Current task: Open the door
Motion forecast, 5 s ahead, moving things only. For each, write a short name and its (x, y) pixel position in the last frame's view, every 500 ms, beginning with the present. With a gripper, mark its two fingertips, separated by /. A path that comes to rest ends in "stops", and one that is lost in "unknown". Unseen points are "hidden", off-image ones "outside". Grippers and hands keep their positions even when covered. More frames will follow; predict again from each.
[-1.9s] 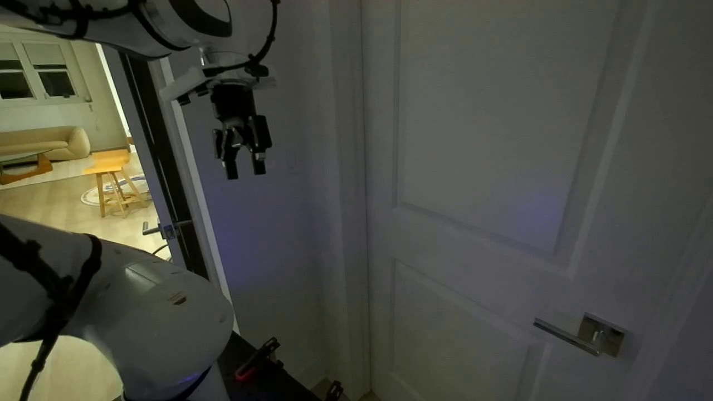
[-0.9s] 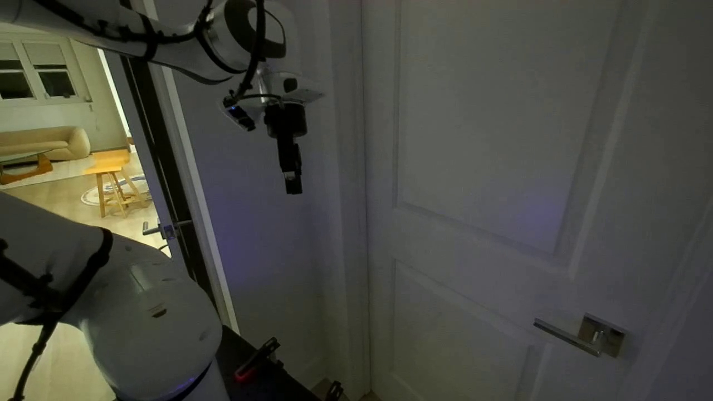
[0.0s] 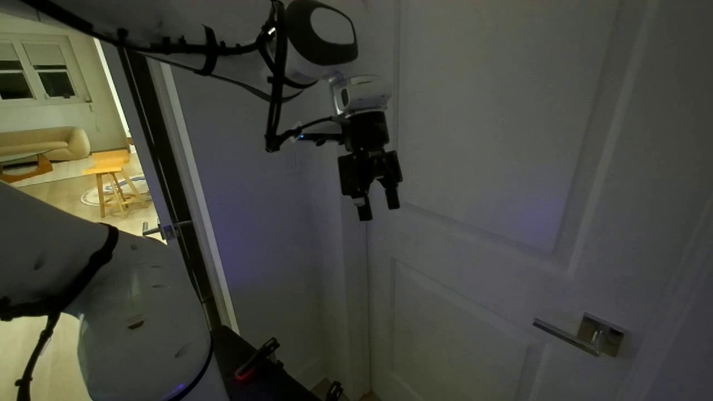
gripper: (370, 220)/(394, 208) (422, 239)/(449, 221) (455, 263)/(480, 241) (489, 296)/(509, 270) (516, 303)/(531, 274) (540, 315)/(550, 286) (552, 334)/(560, 305) (549, 351)/(557, 321) (545, 359)/(552, 330) (548, 357)/(553, 335) (552, 345)/(553, 338)

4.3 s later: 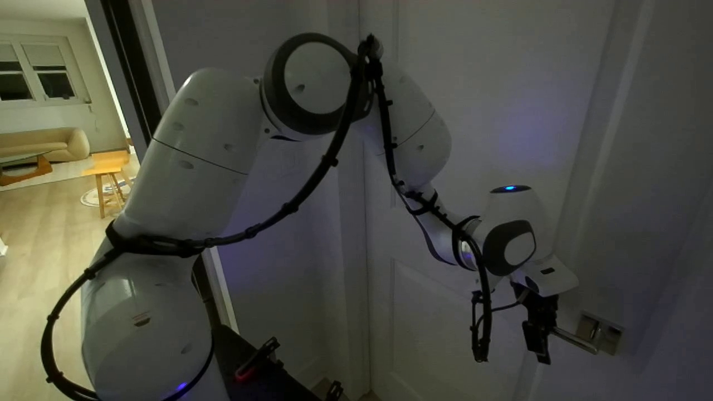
gripper: (546, 361)/(553, 334) (551, 348)/(554, 336) (551, 355)/(551, 354) (555, 357)/(555, 357) (565, 370)/(565, 369) (582, 380)/(582, 380) (588, 382)/(588, 382) (587, 385)/(587, 385) (585, 385)/(585, 384) (588, 378)/(588, 378) (593, 367)/(594, 366)

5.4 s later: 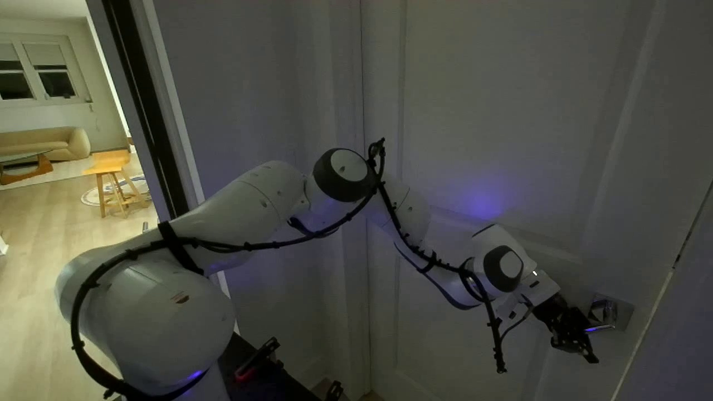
gripper: (595, 360)/(595, 359) (596, 351)/(596, 350) (593, 332)/(593, 332) (589, 320)/(590, 314) (585, 322)/(587, 301) (578, 307)/(584, 281) (574, 290)/(581, 264) (567, 273)/(571, 248) (560, 257)/(561, 235) (552, 234)/(549, 218) (532, 213)/(529, 201)

